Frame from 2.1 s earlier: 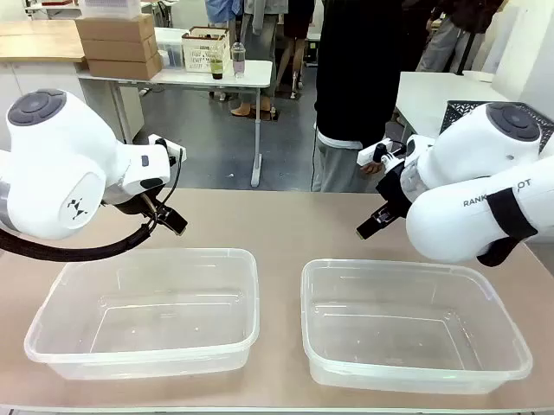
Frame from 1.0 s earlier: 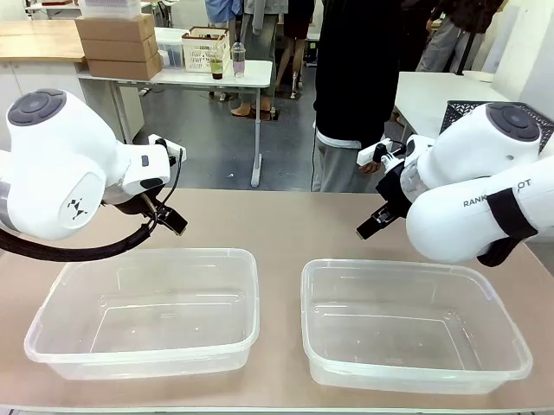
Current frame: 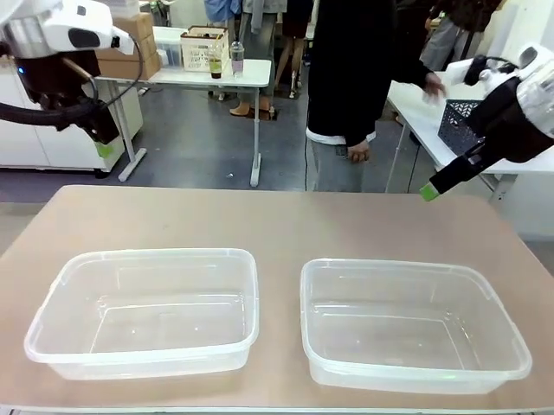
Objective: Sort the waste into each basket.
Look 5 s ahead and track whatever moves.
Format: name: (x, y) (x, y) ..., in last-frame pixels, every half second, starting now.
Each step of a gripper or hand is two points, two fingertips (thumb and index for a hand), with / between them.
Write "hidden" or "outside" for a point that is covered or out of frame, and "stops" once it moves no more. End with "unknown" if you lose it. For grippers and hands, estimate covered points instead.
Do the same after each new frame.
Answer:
dark gray perforated basket: (498, 135) (499, 139) (468, 187) (455, 216) stops
crushed red can: hidden hidden (444, 195) (444, 198) (446, 200) (450, 200) (455, 200) (460, 205) (461, 206) (461, 203) (459, 202)
hand on the left: (368, 156)/(362, 162) (309, 169)/(306, 176) (289, 176)/(286, 184) (292, 182)/(287, 189) (318, 184)/(312, 191) (365, 184)/(359, 194) (418, 186)/(414, 198) (444, 190)/(440, 204) (448, 192)/(444, 206) (451, 192)/(448, 206) (453, 192)/(450, 206)
hand on the right: (435, 100)/(446, 97) (467, 109)/(477, 109) (469, 151)/(482, 149) (469, 183)/(487, 181) (469, 172)/(493, 180) (463, 168)/(487, 183) (455, 177)/(470, 192) (455, 185)/(467, 196) (461, 188)/(472, 195) (465, 189)/(476, 194) (467, 189)/(479, 193)
robot's left gripper: (108, 155)/(70, 130) (110, 158)/(73, 132) (111, 138)/(80, 122) (93, 133)/(95, 147) (92, 134)/(91, 147) (15, 241)/(3, 228) outside (47, 243)/(19, 230) (109, 264)/(72, 256) (110, 262)/(73, 254) (74, 256)/(25, 250)
robot's right gripper: (457, 179)/(424, 195) (448, 181)/(416, 196) (450, 181)/(427, 180) outside outside/(549, 150) (368, 226)/(334, 193) (284, 267)/(233, 253) (262, 284)/(207, 282) (272, 271)/(220, 272) (264, 283)/(211, 286) (268, 289)/(217, 291)

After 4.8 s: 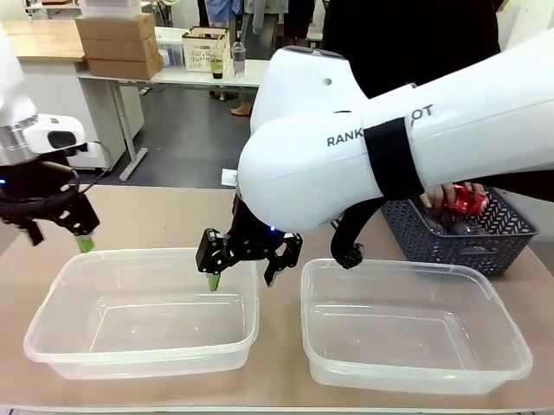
clear plastic tub: (147, 311) (147, 311) (147, 311) (147, 311) (148, 308) (146, 299) (162, 262) (204, 242) (259, 238) (301, 239) (301, 239)
crushed red can: (461, 201) (456, 203) (454, 206) (474, 211) hidden hidden (451, 179) hidden hidden hidden hidden
crushed red can: (472, 229) (472, 229) (472, 229) (472, 229) (472, 229) (472, 229) (468, 224) (463, 220) (459, 219) (461, 220) (458, 226)
hand on the left: (453, 192)/(450, 206) outside (437, 195)/(430, 202) (433, 195)/(422, 205) (436, 192)/(426, 201) (440, 179)/(433, 195) (439, 181)/(439, 200) outside outside outside (414, 160)/(407, 175)
hand on the right: (467, 189)/(479, 193) outside outside outside (448, 218)/(485, 233) (442, 193)/(461, 214) (443, 178)/(461, 198) (448, 174)/(466, 191) (455, 172)/(467, 187) outside (456, 206)/(478, 224)
robot's left gripper: (88, 251)/(43, 244) (82, 281)/(35, 276) (84, 302)/(58, 301) (86, 283)/(81, 283) (85, 282)/(81, 282) (80, 273)/(76, 273) (93, 219)/(89, 219) (93, 228)/(89, 228) (156, 203)/(153, 202) (215, 207)/(212, 206) (211, 203)/(208, 202)
robot's right gripper: (266, 286)/(214, 287) (274, 292)/(224, 297) (257, 298)/(243, 300) (252, 301)/(250, 301) (256, 299)/(253, 299) (257, 292)/(254, 293) (295, 245)/(291, 245) (291, 249)/(288, 249) (353, 229)/(350, 228) (414, 235)/(410, 235) (409, 234)/(405, 234)

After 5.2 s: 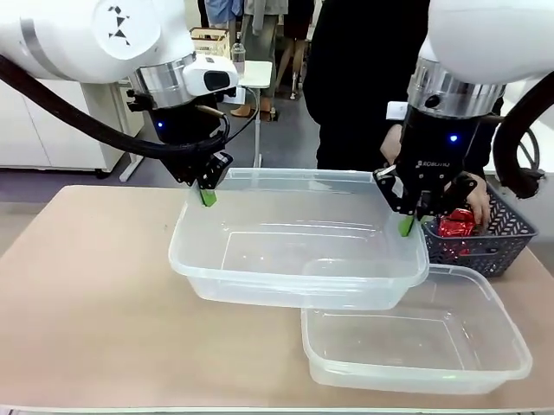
crushed red can: hidden hidden hidden (315, 169) (272, 256) (255, 264) (254, 264) (252, 264) (250, 264) stops
crushed black Pepsi can: hidden hidden hidden hidden hidden hidden (345, 138) (325, 219) (313, 268) stops
crushed red can: (455, 228) (454, 228) (455, 229) (455, 229) (455, 229) (454, 229) (454, 229) hidden hidden (328, 233) (330, 246)
hand on the left: (414, 160)/(407, 175) (414, 149)/(408, 164) (382, 116)/(374, 133) (331, 116)/(317, 132) (354, 144)/(346, 164) (379, 118)/(378, 142) (359, 103)/(358, 122) (375, 108)/(375, 137) (372, 122)/(367, 148) (338, 148)/(319, 154) (303, 155)/(287, 161)
hand on the right: (456, 206)/(478, 224) (452, 177)/(467, 195) (450, 136)/(459, 150) outside (444, 188)/(454, 199) outside (451, 149)/(459, 165) (448, 138)/(457, 158) (451, 134)/(458, 155) (461, 140)/(464, 158) outside

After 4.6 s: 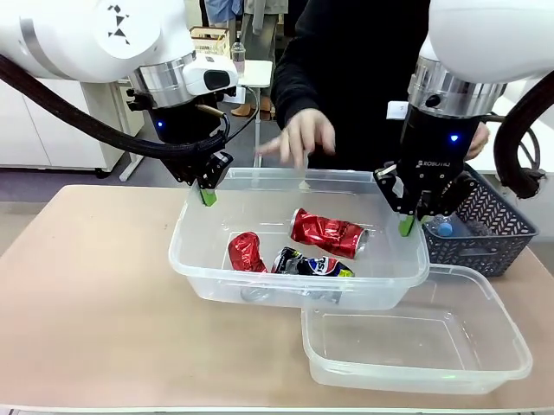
clear plastic tub: (299, 239) (299, 239) (288, 217) (275, 190) (274, 192) (275, 193) (278, 193) (280, 192) stops
crushed red can: (248, 264) (246, 264) (240, 239) (232, 208) (232, 210) (234, 211) (238, 211) (240, 211) stops
crushed black Pepsi can: (313, 269) (310, 270) (300, 246) (287, 216) (282, 217) (285, 218) (288, 217) (290, 216) stops
crushed red can: (328, 233) (331, 249) (319, 231) (304, 203) (299, 203) (301, 204) (304, 203) stops
hand on the left: (332, 153)/(309, 155) (295, 155)/(282, 163) (265, 144)/(266, 167) (236, 130)/(253, 171) (235, 143)/(248, 185) (237, 144)/(250, 187) (240, 144)/(252, 187) (243, 144)/(254, 186) stops
hand on the right: (463, 141)/(465, 159) outside outside (348, 149)/(331, 187) (341, 150)/(319, 189) (341, 150)/(320, 191) (338, 150)/(322, 190) (335, 150)/(325, 189) stops
robot's left gripper: (211, 203)/(208, 202) (211, 203)/(208, 202) (211, 202)/(208, 201) (204, 166)/(202, 165) (205, 173)/(202, 172) (206, 172)/(204, 171) (217, 170)/(192, 164) (208, 146)/(174, 140) (204, 174)/(167, 172) (205, 164)/(168, 162) (204, 164)/(167, 162)
robot's right gripper: (409, 234)/(405, 234) (409, 234)/(405, 234) (408, 233)/(404, 233) (362, 190)/(359, 190) (354, 190)/(352, 190) (356, 190)/(353, 190) (361, 186)/(351, 186) (397, 164)/(365, 158) (422, 175)/(379, 160) stops

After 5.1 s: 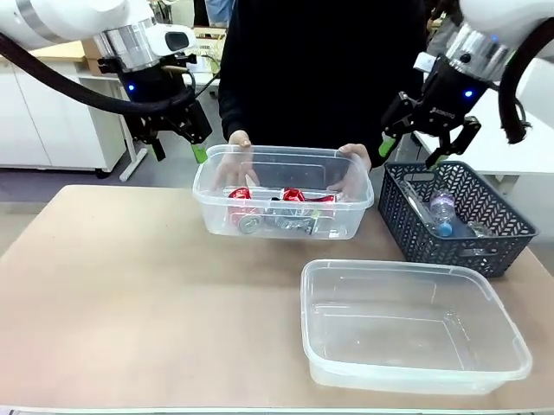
clear plastic tub: (283, 191) (268, 155) (232, 154) (91, 187) (87, 199) (83, 208) stops
clear plastic tub: (412, 326) (412, 326) (412, 326) (412, 326) (412, 326) (412, 326) (412, 326) (412, 326) (414, 328) (415, 330) (388, 311)
crushed red can: (243, 210) (244, 160) hidden (106, 182) (99, 194) (94, 203) stops
crushed black Pepsi can: (293, 215) (269, 170) hidden (80, 201) (76, 212) (73, 220) stops
crushed red can: (308, 202) (291, 166) hidden (104, 210) (97, 220) (92, 227) stops
clear plastic cup: (478, 237) (478, 237) (478, 237) (478, 237) (478, 237) (478, 237) (478, 237) (477, 236) (475, 234) (472, 231) (470, 227)
hand on the left: (248, 144)/(258, 184) (217, 117)/(222, 145) outside (156, 141)/(132, 168) outside outside outside outside outside outside (435, 198)/(419, 208)
hand on the right: (339, 150)/(327, 188) (325, 129)/(326, 176) (295, 124)/(287, 179) outside outside (364, 190)/(368, 195) outside (374, 189)/(381, 195) (403, 194)/(418, 205) (433, 198)/(454, 215) (447, 199)/(474, 219)
robot's left gripper: (201, 161)/(163, 159) (202, 177)/(153, 174) (260, 219)/(204, 216) (296, 284)/(238, 275) (337, 336)/(279, 331) (343, 339)/(285, 333) (336, 298)/(285, 301) (314, 317)/(301, 317) (307, 318)/(306, 318) (309, 320)/(307, 320) (292, 308)/(290, 308)
robot's right gripper: (429, 168)/(386, 154) outside/(525, 205) outside/(550, 233) outside/(513, 262) (523, 306)/(470, 309) (528, 307)/(473, 309) (535, 334)/(478, 332) (510, 331)/(488, 329) (496, 327)/(494, 326) (497, 332)/(494, 332) (500, 313)/(497, 313)

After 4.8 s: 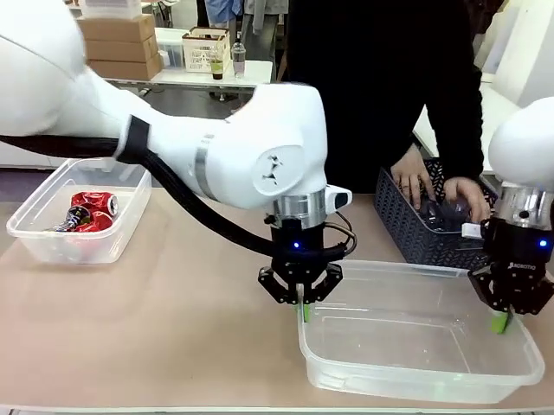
clear plastic tub: (416, 331) (346, 281) (276, 231) stops
clear plastic cup: (471, 229) (470, 223) (468, 218) (468, 218) (451, 199) (424, 169) (308, 140) (250, 204) (227, 240) (228, 240) (227, 235)
plastic bottle with blue cap and purple label: (447, 212) (444, 210) (441, 208) (438, 205) (438, 206) (439, 209) (439, 210) (423, 162) (357, 107) (282, 206) (248, 216)
clear plastic bottle: (422, 208) (421, 209) (420, 210) (420, 210) (420, 210) (420, 210) (420, 210) (420, 210) (420, 210) (424, 209) (356, 150)
hand on the left: (434, 198)/(418, 208) (436, 199)/(421, 208) (439, 200)/(424, 207) (428, 189)/(418, 201) (422, 173)/(414, 190) (418, 154)/(412, 174) (311, 146)/(294, 150) (307, 122)/(294, 134) (338, 105)/(340, 127) (284, 156)/(267, 163) (325, 115)/(310, 145)
hand on the right: (450, 201)/(476, 221) (442, 196)/(470, 217) (434, 190)/(464, 212) (442, 208)/(481, 223) (437, 198)/(466, 211) (423, 170)/(431, 184) (418, 191)/(451, 205) (416, 156)/(427, 170) (364, 124)/(381, 130) (405, 177)/(430, 197) (363, 118)/(378, 143)
robot's left gripper: (307, 320)/(304, 320) (241, 274)/(239, 274) (178, 233)/(176, 234) (193, 229)/(191, 230) (187, 232)/(185, 232) stops
robot's right gripper: (503, 334)/(500, 333) (450, 255)/(447, 255) (373, 226)/(371, 225) (375, 226)/(373, 226) (371, 226)/(368, 226) stops

